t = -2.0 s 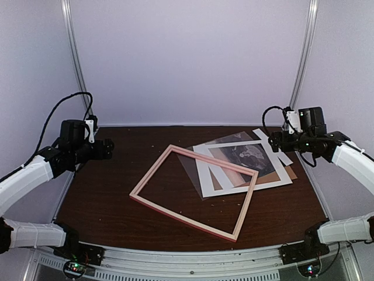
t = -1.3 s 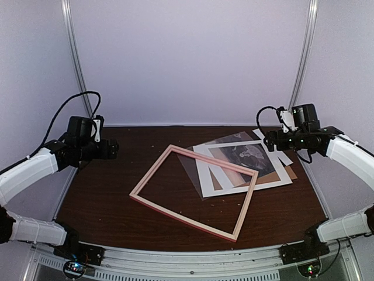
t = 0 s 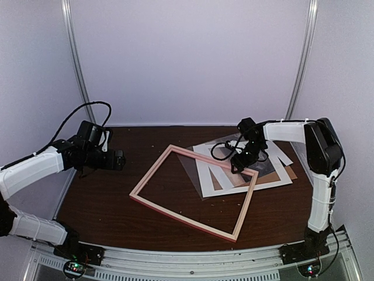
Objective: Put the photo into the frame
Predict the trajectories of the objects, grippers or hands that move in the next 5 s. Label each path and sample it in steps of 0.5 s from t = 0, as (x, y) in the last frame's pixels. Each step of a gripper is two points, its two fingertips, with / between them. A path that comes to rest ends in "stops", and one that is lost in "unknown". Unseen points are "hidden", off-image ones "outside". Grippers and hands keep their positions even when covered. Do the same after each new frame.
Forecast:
pink wooden picture frame: (198, 186) (191, 189) (185, 172) (172, 174) (164, 175) (151, 175) (140, 176) (140, 176) (140, 176) (139, 176) (135, 176)
clear plastic sheet: (225, 163) (225, 163) (225, 163) (225, 163) (225, 163) (225, 163) (225, 163) (225, 163) (225, 163) (222, 167) (217, 174)
white mat board: (238, 166) (238, 166) (238, 166) (238, 166) (238, 166) (238, 166) (238, 166) (238, 166) (238, 166) (234, 172) (228, 183)
robot's left gripper: (104, 160)/(125, 161) (105, 178)/(125, 175) (109, 201)/(129, 194) (122, 186)/(139, 181) (121, 185)/(130, 185) (109, 187)/(114, 187) (95, 187)/(106, 188) (104, 174)/(121, 173) (119, 175)/(137, 174) (134, 173)/(151, 174) (152, 175)/(170, 179)
robot's right gripper: (233, 172)/(242, 167) (234, 176)/(238, 174) (229, 179)/(232, 179) (209, 189)/(214, 189) (200, 191)/(210, 190) (221, 175)/(236, 173) (251, 163)/(268, 163) (259, 153)/(275, 155) (253, 148)/(267, 150) (256, 159)/(267, 162) (257, 171)/(264, 175)

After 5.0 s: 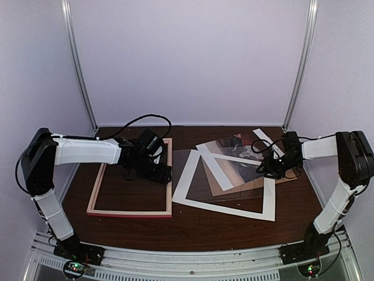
pink wooden picture frame: (135, 176) (135, 176) (135, 176) (133, 176) (129, 176) stops
robot's left gripper: (153, 176)/(170, 179) (160, 178)/(176, 180) (179, 178)/(194, 181) (173, 179)/(190, 182) (167, 179)/(185, 182) (165, 179)/(183, 180) (170, 179)/(187, 177) stops
robot's right gripper: (257, 171)/(264, 175) (255, 170)/(262, 174) (255, 167)/(263, 173) (254, 164)/(265, 170) (252, 165)/(264, 169) (251, 164)/(262, 168) (249, 163)/(260, 168) (250, 164)/(259, 170) (252, 162)/(258, 169) (253, 159)/(258, 165) (254, 163)/(257, 167)

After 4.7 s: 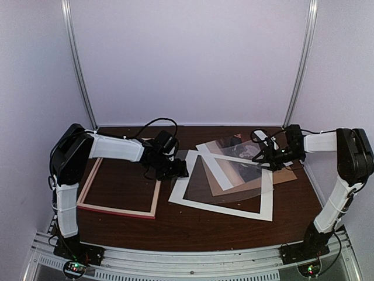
clear plastic sheet: (219, 172) (221, 170) (225, 166) (227, 160) (225, 159) (222, 162) (222, 163) (221, 164) (218, 160) (212, 156) (197, 146)
robot's left gripper: (172, 178)/(188, 176) (172, 178)/(188, 176) (170, 160)/(186, 163) (173, 132)/(186, 143) (177, 128)/(186, 145) (181, 119)/(186, 138) (190, 135)/(191, 150) (188, 139)/(187, 145) (186, 143)/(186, 145) (185, 142)/(185, 142) (174, 130)/(174, 130)
robot's right gripper: (253, 160)/(257, 165) (255, 164)/(257, 167) (262, 148)/(263, 148) (256, 130)/(256, 130) (255, 139)/(255, 138) (255, 148)/(255, 148) (256, 148)/(256, 148) (256, 146)/(256, 146) (256, 141)/(256, 141) (256, 132)/(260, 130) (260, 126)/(273, 128)

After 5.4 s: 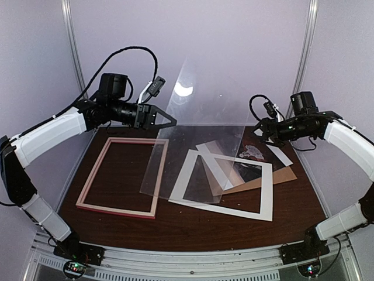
clear plastic sheet: (199, 138) (199, 133) (200, 128) (200, 129) (199, 133) (200, 133) (201, 132) stops
robot's left gripper: (175, 123)/(175, 123) (176, 112)/(176, 112) (171, 113)/(171, 113) (167, 116)/(167, 116) (164, 124)/(164, 124) (166, 124)/(166, 124) (166, 121)/(166, 121) (166, 124)/(166, 124) (167, 125)/(167, 125) stops
robot's right gripper: (248, 135)/(260, 141) (234, 133)/(242, 140) (233, 129)/(237, 133) (234, 127)/(237, 131) (236, 128)/(238, 131) (236, 128)/(238, 131) (236, 130)/(239, 133) stops

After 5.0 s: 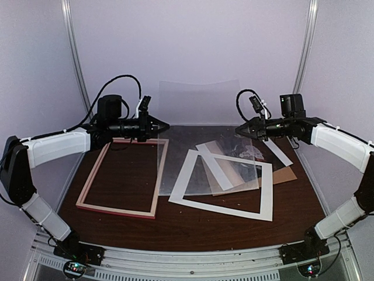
pink wooden picture frame: (127, 176) (127, 176) (127, 176) (127, 176) (128, 176) (129, 176) (139, 176) (148, 178) (152, 182) (157, 187) (161, 190)
clear plastic sheet: (203, 133) (207, 135) (214, 139) (220, 143) (225, 145) (226, 145) (228, 145) (228, 145) (227, 145) (223, 144) (204, 146)
white mat board: (226, 183) (226, 183) (226, 183) (226, 183) (226, 183) (226, 183) (231, 179) (238, 174) (241, 174) (243, 175) (245, 176)
robot's left gripper: (168, 127)/(168, 127) (168, 128)/(168, 128) (150, 135)/(159, 129) (97, 143)/(112, 136) (85, 163)/(101, 160) (94, 171)/(105, 168) (104, 177)/(113, 176) (110, 180)/(115, 181) (117, 183)/(121, 183) (119, 187)/(125, 188) (119, 186)/(128, 186)
robot's right gripper: (236, 131)/(237, 132) (237, 130)/(237, 130) (239, 126)/(239, 126) (241, 124)/(241, 124) (241, 123)/(241, 123) (243, 123)/(243, 123) (244, 123)/(244, 123) (244, 123)/(244, 123) (244, 123)/(244, 123) (241, 123)/(241, 123) (222, 121)/(222, 121)

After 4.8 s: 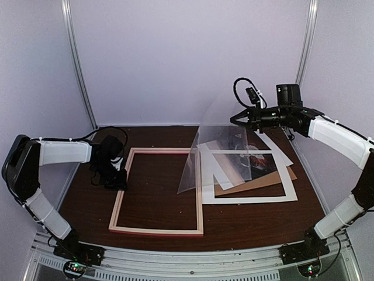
clear plastic sheet: (216, 144) (185, 149) (141, 159) (153, 184) (155, 188) (155, 188) (155, 188) (157, 188) (160, 189) stops
robot's left gripper: (119, 189)/(127, 189) (106, 174)/(120, 172) (81, 158)/(100, 154) (78, 157)/(97, 154) (87, 168)/(107, 165) (103, 179)/(122, 177) (111, 186)/(129, 183) (118, 189)/(132, 185) (121, 192)/(135, 188) (117, 189)/(134, 185) (113, 180)/(130, 177)
robot's right gripper: (231, 121)/(231, 121) (198, 123)/(198, 123) (164, 133)/(164, 133) (180, 183)/(180, 183) (181, 183)/(181, 183) (181, 182)/(181, 183) (180, 182)/(180, 182) (180, 182)/(180, 183) (181, 181)/(182, 182) (181, 183)/(188, 185) (184, 184)/(193, 185)

